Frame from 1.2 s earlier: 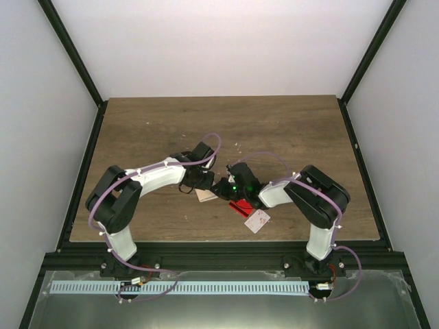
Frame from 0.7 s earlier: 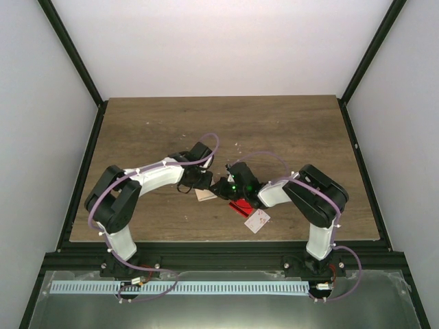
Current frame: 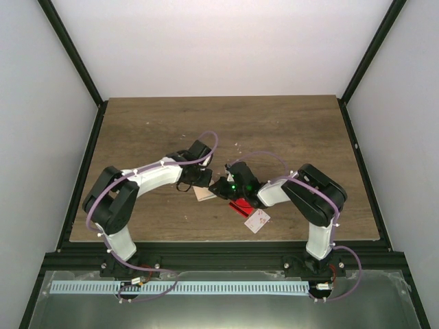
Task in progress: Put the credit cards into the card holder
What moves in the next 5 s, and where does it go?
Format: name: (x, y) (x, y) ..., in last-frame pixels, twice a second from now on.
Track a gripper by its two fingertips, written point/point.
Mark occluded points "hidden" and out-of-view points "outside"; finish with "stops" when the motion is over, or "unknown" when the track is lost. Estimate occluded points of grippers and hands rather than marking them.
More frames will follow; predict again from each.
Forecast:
beige card holder: (204, 187) (203, 187) (203, 187) (203, 187) (202, 188) (201, 189) (202, 191) (200, 198) (195, 205) stops
robot's left gripper: (204, 180)/(204, 180) (202, 181)/(202, 181) (202, 181)/(202, 181) (202, 182)/(203, 182) (202, 184)/(202, 184) (202, 184)/(202, 184) (201, 188)/(201, 188) (199, 193)/(201, 193) (191, 200)/(196, 200) (186, 198)/(193, 198) (152, 174)/(178, 171)
robot's right gripper: (210, 189)/(210, 189) (210, 189)/(210, 189) (210, 189)/(210, 189) (210, 189)/(210, 189) (210, 189)/(210, 189) (210, 188)/(210, 188) (211, 189)/(211, 189) (220, 174)/(226, 175) (236, 165)/(251, 168) (243, 162)/(266, 167) (250, 155)/(275, 157)

